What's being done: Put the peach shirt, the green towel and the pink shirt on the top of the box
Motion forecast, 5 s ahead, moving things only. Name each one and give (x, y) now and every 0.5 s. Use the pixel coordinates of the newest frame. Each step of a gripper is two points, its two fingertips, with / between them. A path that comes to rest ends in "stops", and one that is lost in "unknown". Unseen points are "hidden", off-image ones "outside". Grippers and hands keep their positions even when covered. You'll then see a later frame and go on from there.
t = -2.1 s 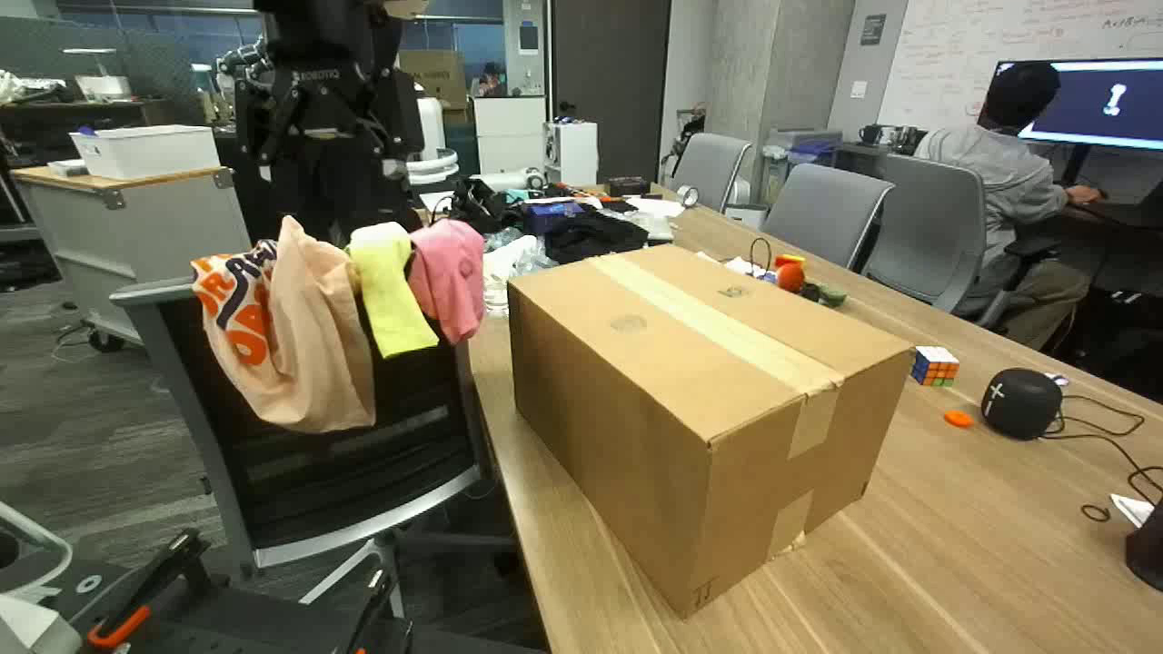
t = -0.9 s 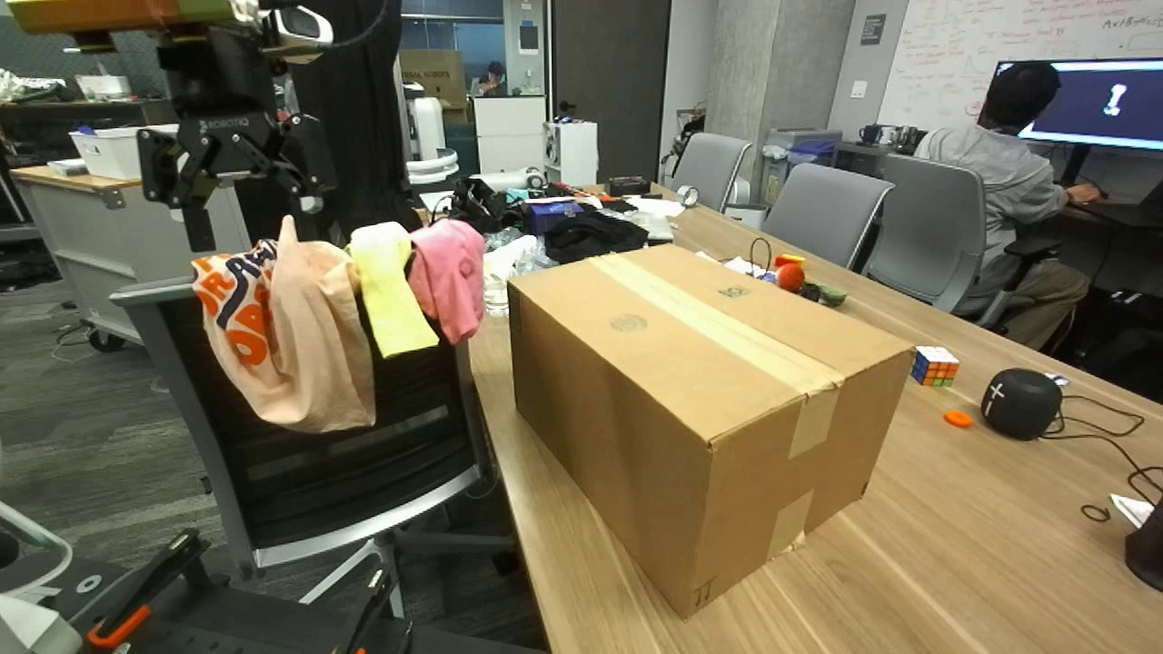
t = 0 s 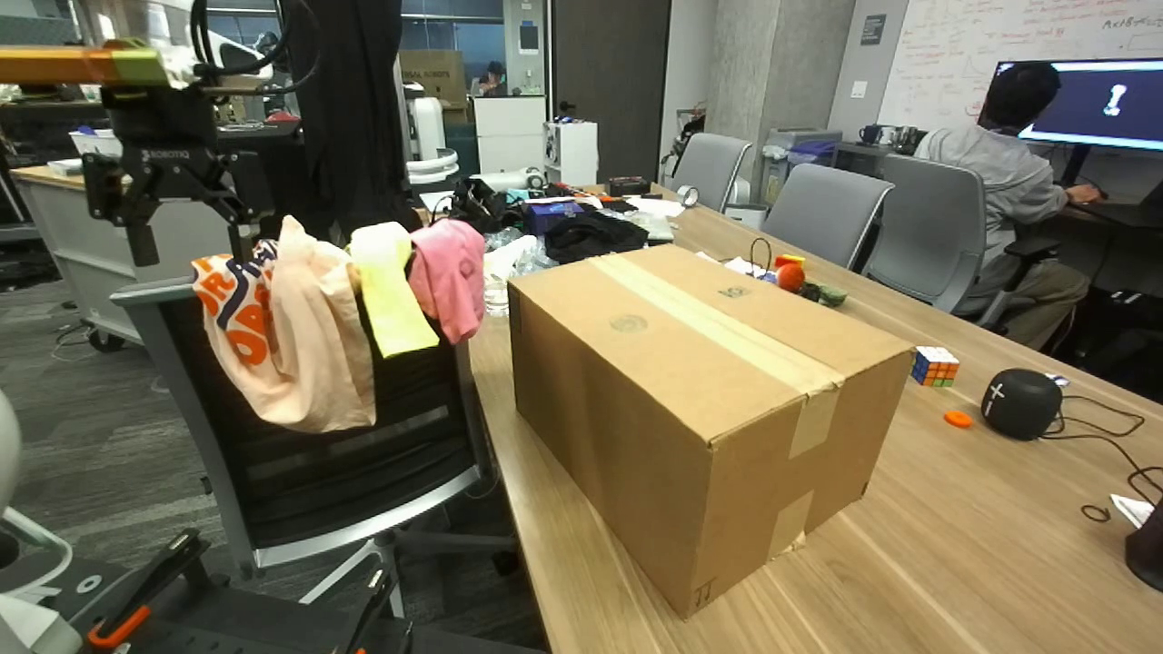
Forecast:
peach printed shirt: (291, 329) (291, 329) (291, 329) (291, 329) (291, 329) (291, 329) (292, 329) (291, 334) (265, 323) (253, 248) (243, 163)
gripper: (246, 262)/(156, 265) (216, 264)/(130, 266) (217, 248)/(135, 256) (242, 236)/(168, 251) (273, 235)/(209, 257) (280, 244)/(219, 267) (273, 255)/(230, 272) (259, 264)/(250, 268) (246, 242)/(239, 244) (212, 117)/(206, 120) outside

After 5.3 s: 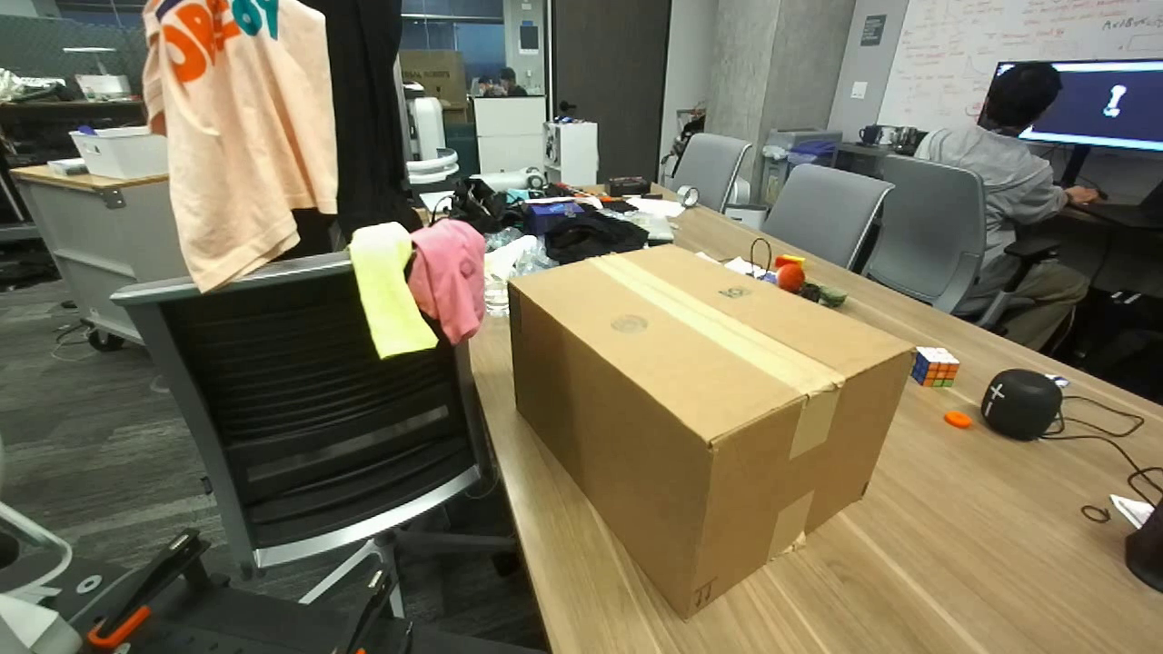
peach printed shirt: (238, 118) (336, 104) (477, 102) (581, 102) (653, 121) (656, 193) (658, 265) (660, 303) stops
gripper: outside outside outside outside outside outside/(645, 3) outside outside outside/(280, 19) (321, 52)/(251, 83) (349, 109)/(283, 136)

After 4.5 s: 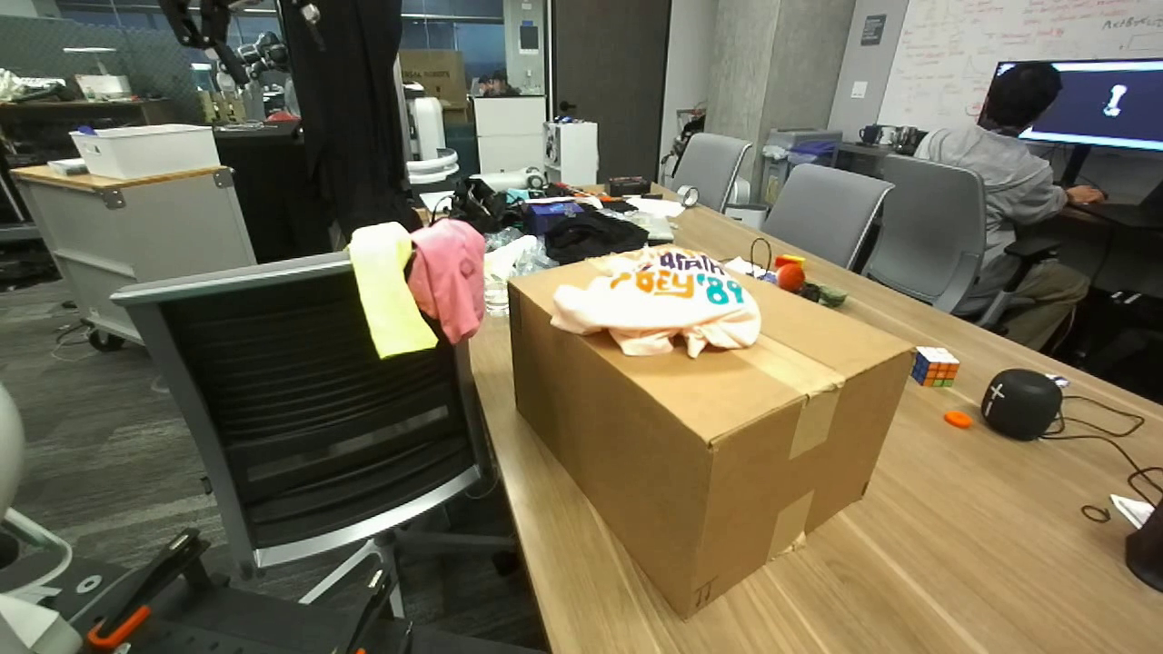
yellow-green towel: (389, 289) (389, 289) (389, 289) (389, 289) (389, 289) (389, 289) (389, 289) (390, 289) (391, 289) (382, 287) (324, 209)
gripper: (320, 47)/(250, 79) (348, 106)/(281, 133) (347, 162)/(281, 185) (332, 199)/(267, 220) (330, 209)/(268, 227) (349, 217)/(293, 237) (365, 225)/(315, 247) (361, 239)/(332, 252) (350, 245)/(349, 245) (348, 236)/(348, 236) (302, 131)/(302, 131)

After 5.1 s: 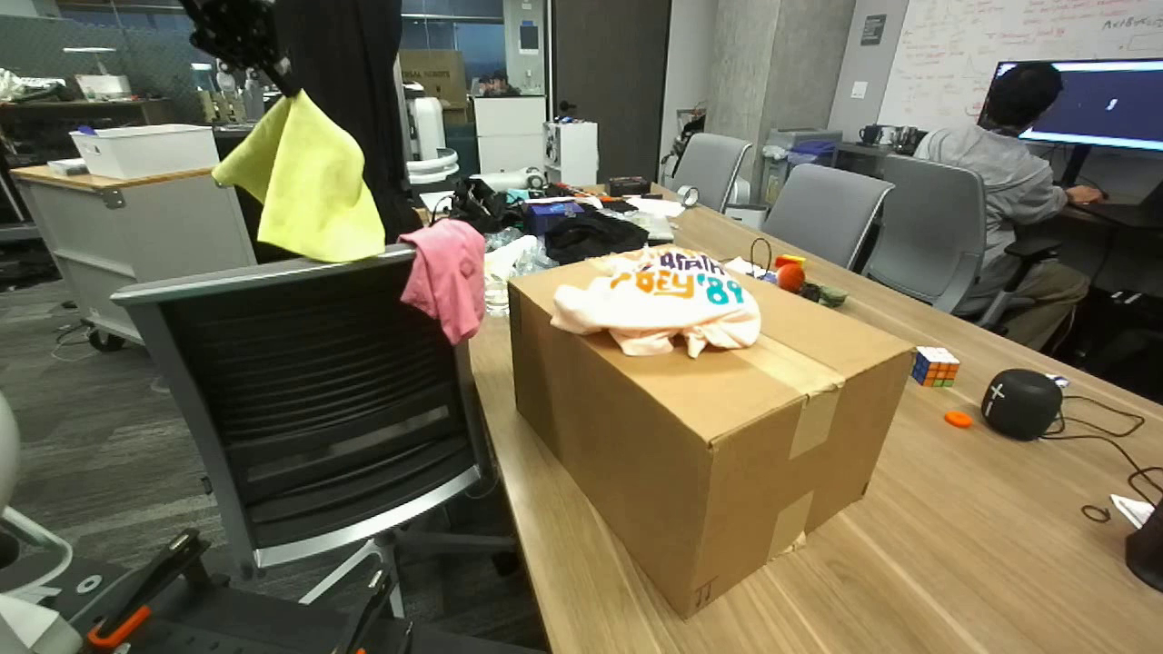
yellow-green towel: (305, 184) (345, 102) (438, 92) (540, 93) (617, 82) (644, 157) (642, 311) stops
gripper: (296, 91)/(296, 92) outside outside outside outside outside outside outside outside/(351, 16) (330, 81)/(275, 104) (340, 136)/(285, 158)

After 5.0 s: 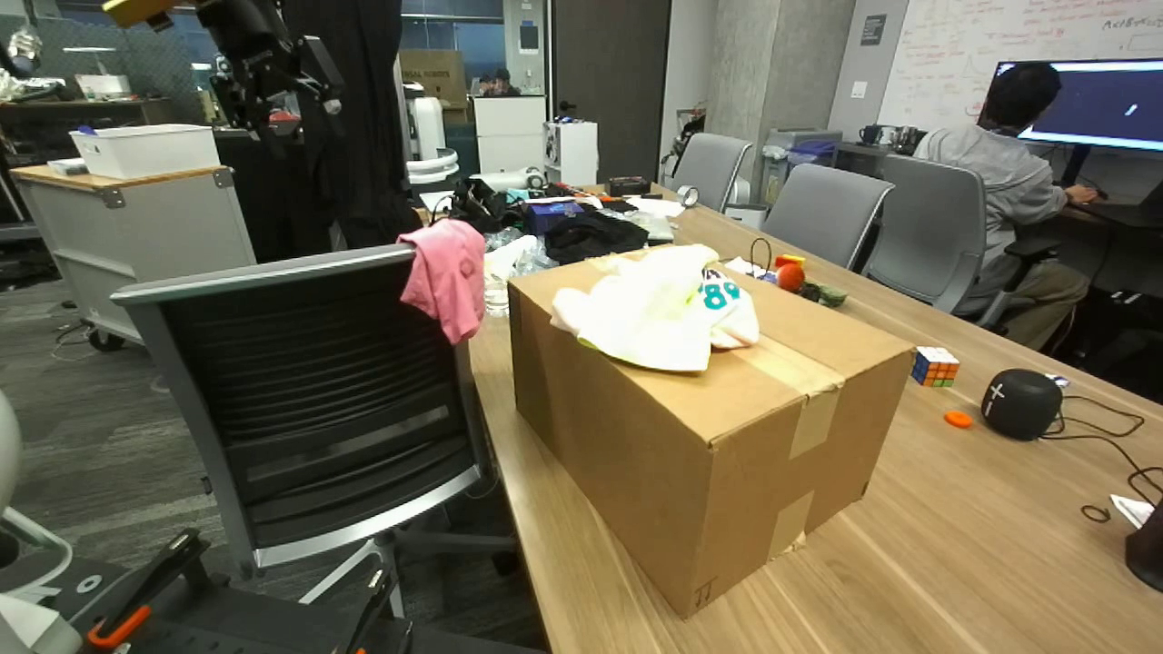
gripper: (340, 136)/(285, 158) (379, 156)/(332, 184) (386, 180)/(342, 205) (395, 201)/(351, 223) (417, 202)/(375, 222) (429, 212)/(387, 229) (446, 217)/(406, 232) (462, 224)/(422, 239) (466, 229)/(427, 244) (458, 236)/(436, 243) (450, 235)/(446, 236)

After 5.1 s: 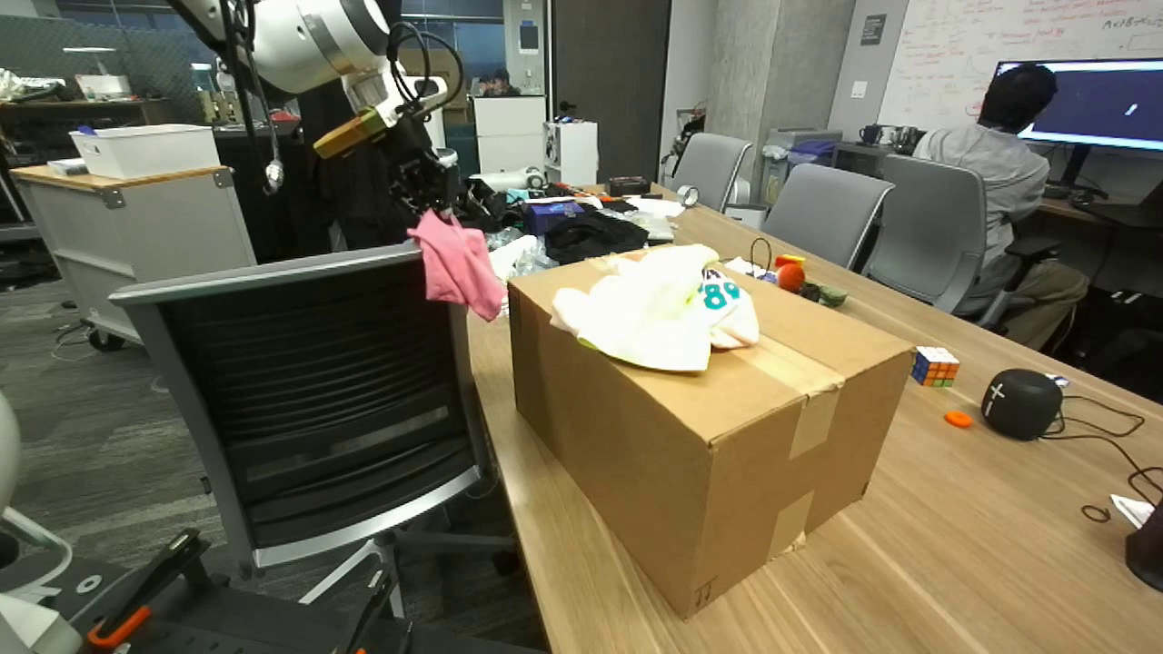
pink shirt: (458, 263) (450, 254) (459, 214) (467, 147) (499, 116) (591, 107) (614, 141) (603, 196) (592, 252) (589, 267) (589, 267)
gripper: (450, 234)/(445, 236) (453, 223)/(448, 224) (467, 171)/(463, 173) (463, 80)/(458, 83) (497, 54)/(492, 57) (600, 37)/(595, 41) (647, 36)/(637, 46) (636, 18)/(608, 49) outside/(543, 19) outside/(466, 18) (450, 65)/(367, 67)

